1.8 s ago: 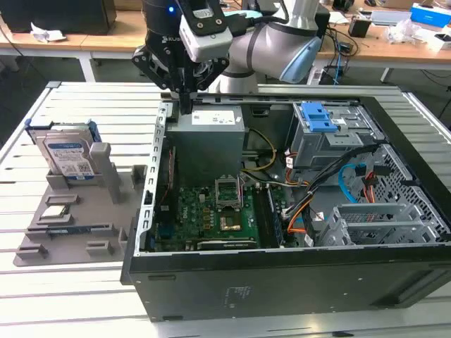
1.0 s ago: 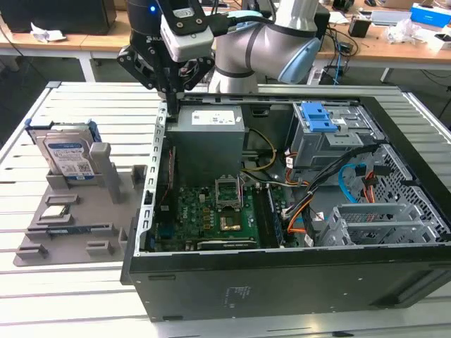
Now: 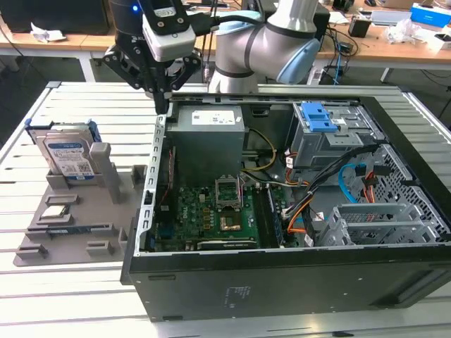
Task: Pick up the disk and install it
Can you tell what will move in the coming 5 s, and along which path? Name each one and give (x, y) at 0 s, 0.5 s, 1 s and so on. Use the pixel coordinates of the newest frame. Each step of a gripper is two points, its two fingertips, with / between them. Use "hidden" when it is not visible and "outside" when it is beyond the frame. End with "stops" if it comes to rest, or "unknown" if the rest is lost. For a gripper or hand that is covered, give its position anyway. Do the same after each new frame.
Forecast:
black two-finger gripper: (159, 114)/(164, 113) (154, 114)/(159, 113) (148, 114)/(154, 113) (144, 114)/(150, 113) (139, 114)/(145, 113) (134, 114)/(140, 113) (130, 114)/(136, 113) (127, 114)/(133, 113) (122, 114)/(129, 113) (118, 114)/(124, 113) (113, 114)/(119, 113)

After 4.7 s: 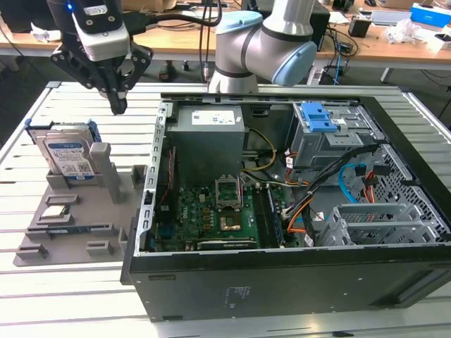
black two-finger gripper: (116, 114)/(122, 113) (111, 114)/(117, 113) (105, 114)/(111, 113) (101, 114)/(107, 113) (96, 114)/(103, 113) (91, 114)/(97, 113) (85, 114)/(92, 113) (79, 114)/(85, 113) (73, 114)/(79, 113) (68, 114)/(74, 113) (62, 114)/(69, 113)

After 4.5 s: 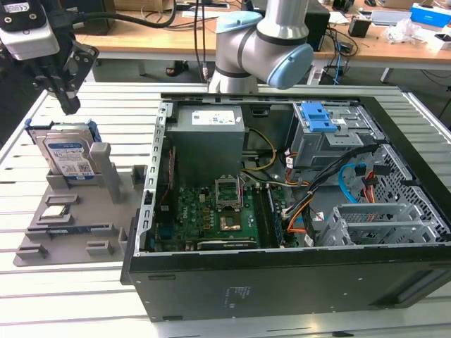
black two-finger gripper: (68, 114)/(74, 113) (62, 114)/(69, 113) (57, 114)/(63, 113) (52, 114)/(58, 113) (46, 114)/(53, 113) (41, 114)/(48, 113) (36, 114)/(43, 113) (32, 114)/(38, 113) (27, 114)/(33, 113) (22, 114)/(29, 113) (18, 114)/(24, 113)

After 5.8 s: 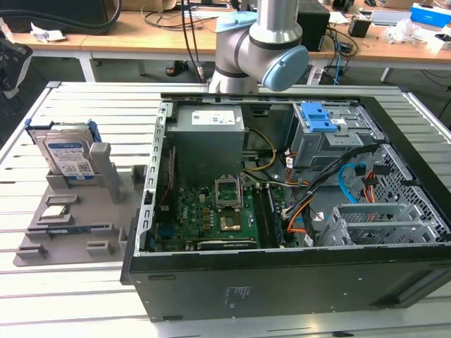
black two-finger gripper: (11, 114)/(17, 113) (6, 114)/(13, 113) (3, 114)/(9, 113) (2, 114)/(8, 113) stops

